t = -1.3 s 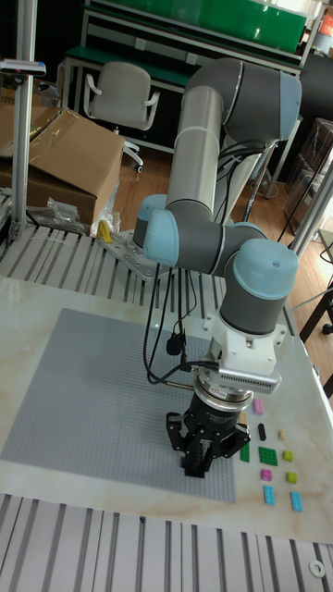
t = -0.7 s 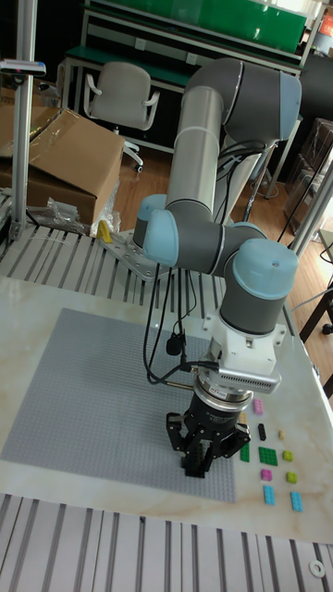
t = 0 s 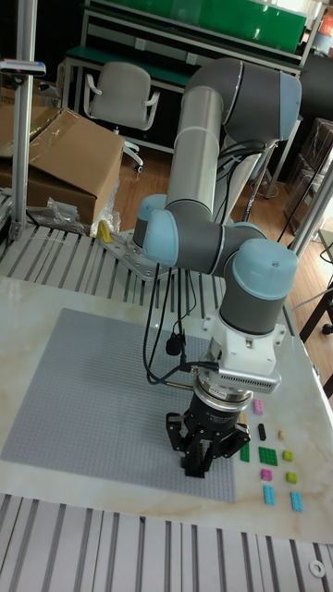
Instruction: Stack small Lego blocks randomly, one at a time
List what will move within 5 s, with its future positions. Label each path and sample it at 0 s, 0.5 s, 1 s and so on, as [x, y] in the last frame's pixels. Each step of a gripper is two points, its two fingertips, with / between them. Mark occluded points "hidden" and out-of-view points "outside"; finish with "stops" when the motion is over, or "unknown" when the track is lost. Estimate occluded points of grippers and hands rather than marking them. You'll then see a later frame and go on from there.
black two-finger gripper: [184, 467]/[206, 470] [184, 467]/[206, 471] [184, 468]/[206, 471] [183, 468]/[206, 472] [182, 468]/[207, 472] [182, 464]/[204, 467] [182, 459]/[197, 461] [181, 459]/[186, 460] [180, 458]/[185, 459] [179, 458]/[184, 459] [178, 457]/[182, 458]

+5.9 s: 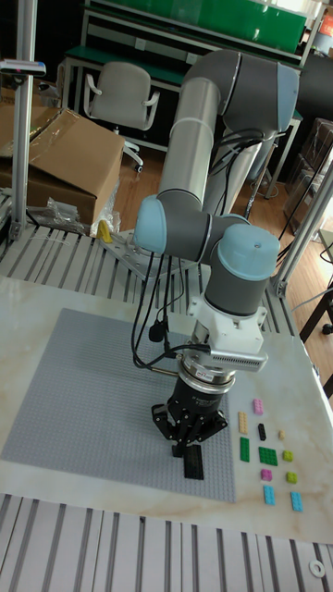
black two-finger gripper: [175, 456]/[180, 457] [176, 457]/[181, 458] [177, 457]/[182, 459] [178, 458]/[183, 459] [179, 458]/[184, 459] [181, 458]/[185, 459] [182, 459]/[187, 460] [183, 461]/[188, 462] [186, 462]/[190, 464] [188, 464]/[193, 465] [190, 468]/[195, 469]

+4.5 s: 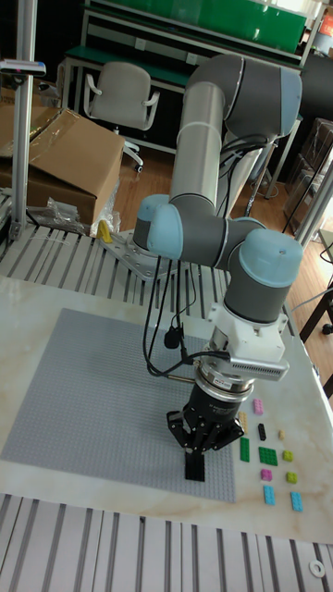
black two-finger gripper: [188, 464]/[193, 465] [190, 468]/[195, 469] [191, 471]/[196, 472] [193, 473]/[198, 474] [195, 475]/[200, 476] [196, 478]/[200, 479] [195, 473]/[199, 474] [195, 466]/[199, 467] [196, 458]/[200, 459] [194, 450]/[199, 451] [183, 447]/[187, 448]

